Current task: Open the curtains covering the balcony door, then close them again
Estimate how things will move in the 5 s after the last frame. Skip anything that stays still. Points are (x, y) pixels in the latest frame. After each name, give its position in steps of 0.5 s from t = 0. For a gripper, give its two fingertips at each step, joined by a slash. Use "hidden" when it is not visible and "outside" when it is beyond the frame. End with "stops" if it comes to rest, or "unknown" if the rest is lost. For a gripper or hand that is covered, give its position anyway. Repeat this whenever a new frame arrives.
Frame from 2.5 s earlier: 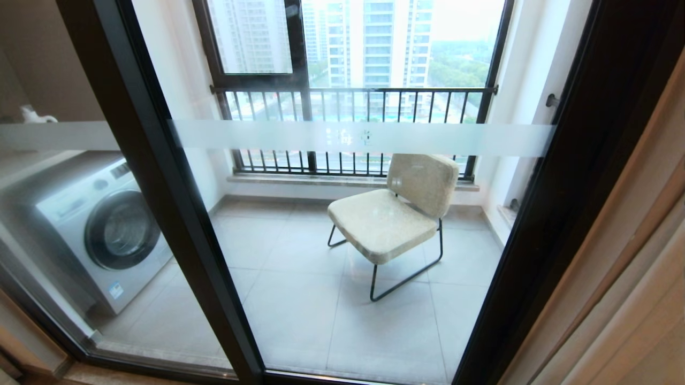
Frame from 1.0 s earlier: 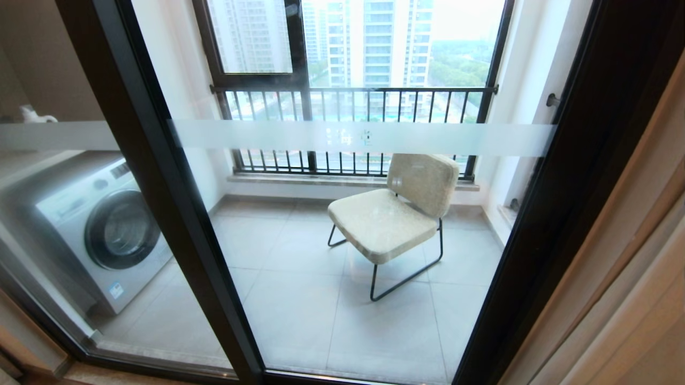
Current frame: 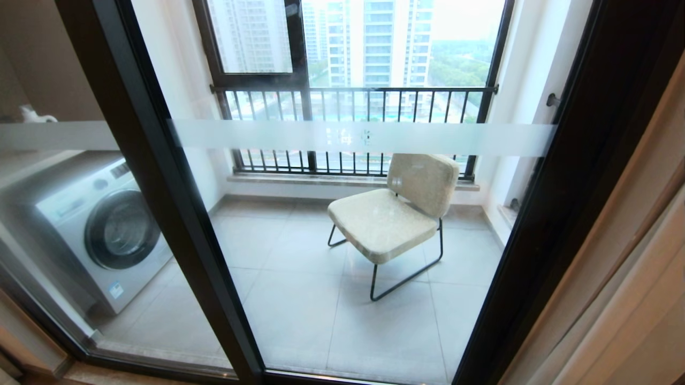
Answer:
sheer white curtain: (636, 303) (636, 303) (636, 303) (636, 302) (633, 294) (620, 274) stops

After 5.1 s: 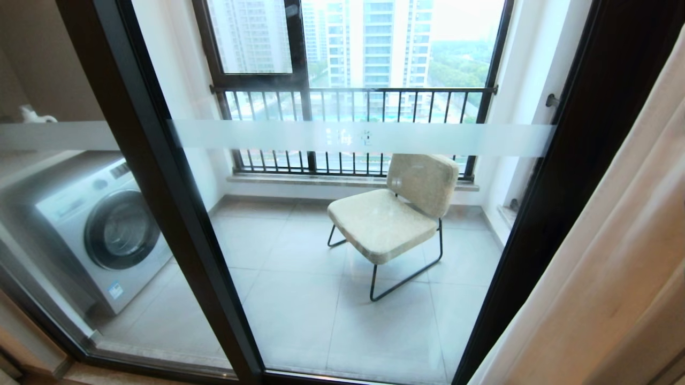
sheer white curtain: (618, 271) (619, 271) (623, 269) (620, 263) (615, 257) (610, 251) (609, 249) (608, 246) (605, 243) (602, 237) (600, 233)
robot's right gripper: outside (684, 74)/outside (682, 76)/(684, 76) (679, 78)/(681, 78) (666, 79)/(669, 79) (648, 73)/(650, 73) (640, 73)/(643, 73) (639, 70)/(641, 70) (625, 63)/(627, 63) (613, 59)/(615, 59) (609, 59)/(611, 59)

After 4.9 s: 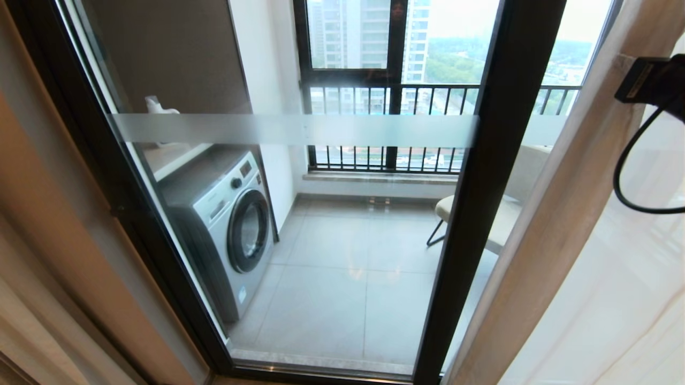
sheer white curtain: (599, 233) (601, 231) (600, 231) (596, 231) (593, 233) (595, 229) (581, 216) (566, 207) (555, 203) (550, 202) (555, 206)
robot's right gripper: (609, 59)/(611, 59) (611, 58)/(613, 58) (613, 56)/(615, 56) (614, 55)/(616, 55) (616, 53)/(618, 52) (618, 47)/(620, 47) (584, 30)/(586, 30) (514, 18)/(516, 18) (469, 31)/(471, 31) (443, 43)/(445, 43) (441, 43)/(443, 43)

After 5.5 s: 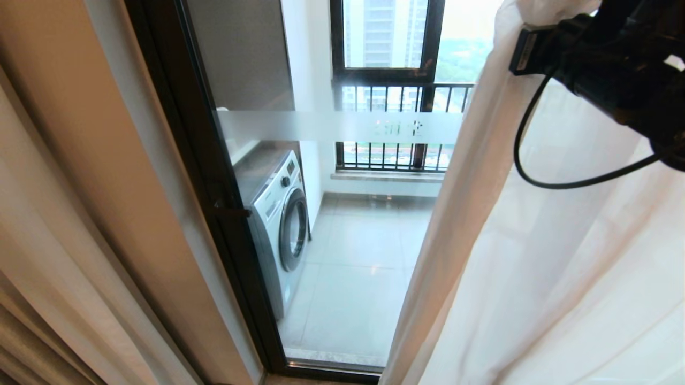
sheer white curtain: (561, 211) (574, 214) (586, 218) (597, 219) (603, 230) stops
robot's right gripper: (522, 21)/(525, 21) (588, 20)/(590, 20) (598, 22)/(607, 22) (587, 27)/(639, 24) (615, 41)/outside (667, 102)/outside outside outside outside outside outside

